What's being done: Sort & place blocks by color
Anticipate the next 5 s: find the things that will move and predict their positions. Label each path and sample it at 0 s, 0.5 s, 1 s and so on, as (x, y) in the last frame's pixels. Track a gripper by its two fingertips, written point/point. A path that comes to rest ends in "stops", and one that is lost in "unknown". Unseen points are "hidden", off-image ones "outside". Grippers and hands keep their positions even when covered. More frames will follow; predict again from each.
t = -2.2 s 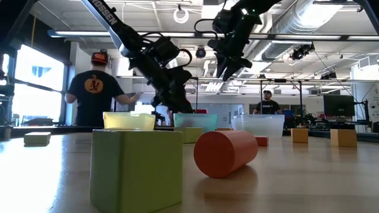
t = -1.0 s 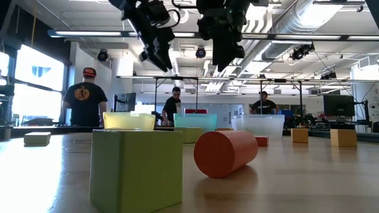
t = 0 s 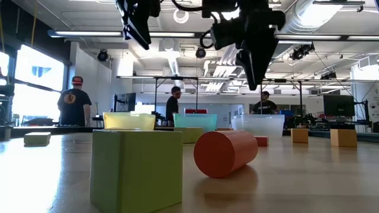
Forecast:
small orange cube: (224, 135) (224, 135) (224, 135) (224, 135) (224, 135) (225, 135) (208, 119) (187, 97) (173, 78) (170, 63) (166, 47)
robot's left gripper: (148, 49)/(150, 45) (145, 52)/(148, 46) (139, 63)/(141, 58) (139, 64)/(141, 60) (138, 66)/(140, 63) (137, 68)/(139, 65) (137, 70)/(137, 67) (142, 71)/(144, 69) (144, 69)/(146, 65) (156, 55)/(157, 48) (161, 44)/(161, 36)
robot's right gripper: (258, 86)/(254, 90) (233, 90)/(227, 93) (222, 93)/(225, 97) (220, 111)/(225, 113) (223, 129)/(229, 130) (223, 137)/(227, 137) (212, 125)/(216, 126) (175, 94)/(179, 97) (171, 75)/(174, 78) (167, 49)/(168, 54) (164, 34)/(164, 40)

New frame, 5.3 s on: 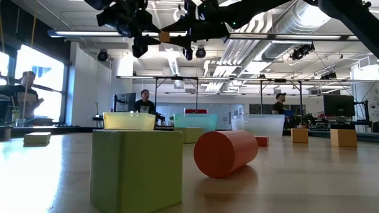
small orange cube: (164, 37) (165, 34) (165, 30) (165, 30) (165, 33) (165, 32) (164, 31) (165, 31) (161, 35) (146, 57) (143, 81)
robot's left gripper: (161, 42)/(161, 34) (157, 44)/(157, 41) (164, 39)/(163, 38) (167, 37)/(167, 35) (170, 32)/(171, 30) (169, 34)/(170, 33) (165, 38)/(168, 36) (167, 37)/(167, 37) (165, 40)/(166, 40) (142, 61)/(143, 61) (139, 89)/(142, 89)
robot's right gripper: (163, 31)/(163, 37) (165, 32)/(165, 38) (163, 25)/(164, 31) (164, 25)/(164, 31) (163, 29)/(164, 34) (163, 29)/(164, 34) (163, 27)/(163, 32) (163, 27)/(164, 33) (163, 24)/(164, 36) (172, 25)/(172, 38) (174, 40)/(176, 54)

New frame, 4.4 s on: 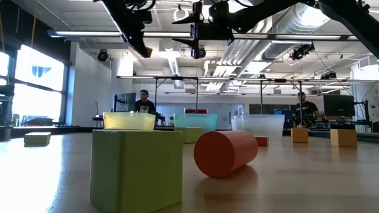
small orange cube: (146, 52) (143, 77) (145, 98) hidden hidden hidden hidden hidden hidden hidden hidden
green rectangular block: (188, 135) (188, 135) (188, 135) (188, 135) (188, 135) (188, 135) (188, 135) (188, 135) (194, 117) (200, 100) (217, 81)
robot's left gripper: (146, 58)/(147, 58) (139, 83)/(142, 82) (140, 102)/(143, 102) (138, 103)/(142, 103) (145, 94)/(149, 92) (146, 66)/(150, 62) (138, 32)/(143, 23) (133, 15)/(138, 3) (133, 19)/(137, 8) (133, 21)/(136, 12) (134, 21)/(135, 12)
robot's right gripper: (172, 24)/(171, 37) (174, 39)/(176, 53) (178, 46)/(182, 61) (185, 60)/(192, 74) (185, 64)/(189, 76) (188, 75)/(180, 79) (190, 105)/(179, 107) (199, 139)/(189, 138) (202, 138)/(199, 138) (201, 111)/(201, 111) (224, 83)/(226, 81)

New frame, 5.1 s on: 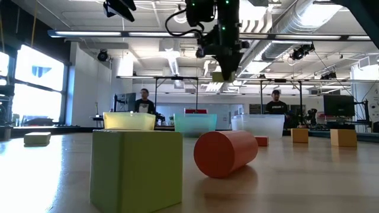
green rectangular block: (223, 77) (246, 90) (256, 112) (259, 130) (261, 133) stops
robot's left gripper: (134, 21)/(135, 12) (135, 21)/(136, 12) (137, 20)/(139, 11) (140, 25)/(142, 17) (152, 36)/(149, 29) (167, 35)/(157, 29) (168, 24)/(149, 17) (155, 43)/(120, 36) (146, 95)/(102, 91) (155, 122)/(112, 123) (146, 135)/(100, 137)
robot's right gripper: (228, 80)/(230, 79) (249, 93)/(252, 92) (260, 115)/(262, 114) (261, 114)/(267, 112) (255, 78)/(264, 79) (252, 56)/(262, 59) (250, 49)/(260, 53) stops

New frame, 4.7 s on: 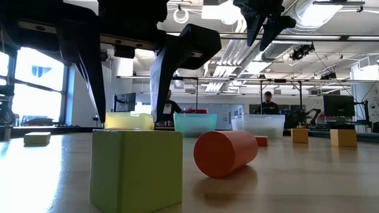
orange rectangular block: hidden hidden (136, 146) (156, 120) (176, 85) (156, 92) (140, 97) (140, 101) hidden hidden hidden
robot's left gripper: (150, 122)/(105, 123) (147, 149)/(101, 152) (134, 152)/(115, 153) (152, 121)/(140, 121) (176, 86)/(172, 86) (152, 93)/(152, 93) (135, 97)/(137, 98) (135, 101)/(138, 102) (136, 107)/(139, 108) (139, 107)/(144, 108) (148, 101)/(153, 101)
robot's right gripper: (250, 47)/(260, 51) (250, 47)/(260, 51) (250, 47)/(260, 51) (252, 47)/(261, 51) (255, 49)/(263, 52) (261, 50)/(269, 52) (260, 50)/(269, 52) (264, 54)/(275, 56) (288, 81)/(301, 80) (293, 86)/(307, 85) (307, 101)/(322, 98)

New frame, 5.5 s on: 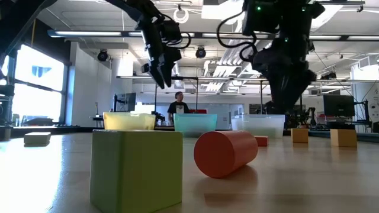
flat red block: (258, 141) (258, 141) (258, 141) (258, 141) (258, 141) (256, 138) (215, 109) (202, 92) (201, 85) hidden hidden
robot's right gripper: (276, 110)/(285, 112) (271, 107)/(261, 109) (265, 107)/(248, 107) (268, 131)/(250, 130) (269, 147)/(253, 146) (258, 143)/(253, 143) (210, 112)/(211, 113) (199, 93)/(202, 94) (197, 83)/(200, 85) (192, 94)/(195, 95) (191, 102)/(197, 104)

